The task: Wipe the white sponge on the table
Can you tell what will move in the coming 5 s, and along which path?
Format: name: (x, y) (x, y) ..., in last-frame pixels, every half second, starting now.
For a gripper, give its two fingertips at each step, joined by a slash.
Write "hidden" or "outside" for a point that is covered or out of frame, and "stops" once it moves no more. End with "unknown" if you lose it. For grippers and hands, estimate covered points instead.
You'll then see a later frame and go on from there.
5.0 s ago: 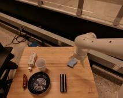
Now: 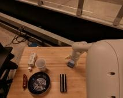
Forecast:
blue-grey sponge: (72, 63) (72, 63) (72, 63) (72, 63) (72, 63) (71, 62) (70, 61) (69, 61) (68, 60) (67, 60) (66, 59)
robot's right gripper: (66, 60)/(76, 66) (66, 59)/(76, 66) (66, 59)/(76, 66) (66, 59)/(75, 66) (66, 59)/(75, 66) (70, 58)/(80, 66) (69, 58)/(79, 65) (69, 59)/(78, 66) (68, 62)/(75, 67) (66, 63)/(68, 64) (66, 61)/(67, 61)

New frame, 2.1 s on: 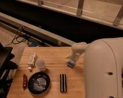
blue-grey sponge: (72, 63) (71, 62) (70, 61) (69, 61) (68, 60) (67, 60) (66, 59) (66, 58) (66, 57) (66, 56) (65, 56)
robot's right gripper: (66, 59)/(76, 66) (70, 58)/(80, 66) (69, 58)/(79, 65) (68, 59)/(78, 66) (67, 62)/(73, 66) (66, 62)/(68, 63) (66, 61)/(67, 61) (65, 59)/(66, 59) (64, 58)/(65, 58) (65, 57)/(66, 58) (65, 57)/(66, 57)

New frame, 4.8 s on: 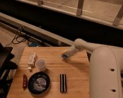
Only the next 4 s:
blue-grey sponge: (66, 56) (65, 56) (66, 57) (66, 56) (72, 56) (73, 59) (67, 60) (66, 57) (70, 55)
robot's right gripper: (64, 56)/(65, 57) (64, 57)/(64, 58) (64, 57)/(65, 58) (64, 57)/(65, 57) (71, 56)/(72, 57) (72, 59)/(73, 60) (67, 62)/(67, 63) (63, 59)/(64, 59) (69, 56)/(70, 56)

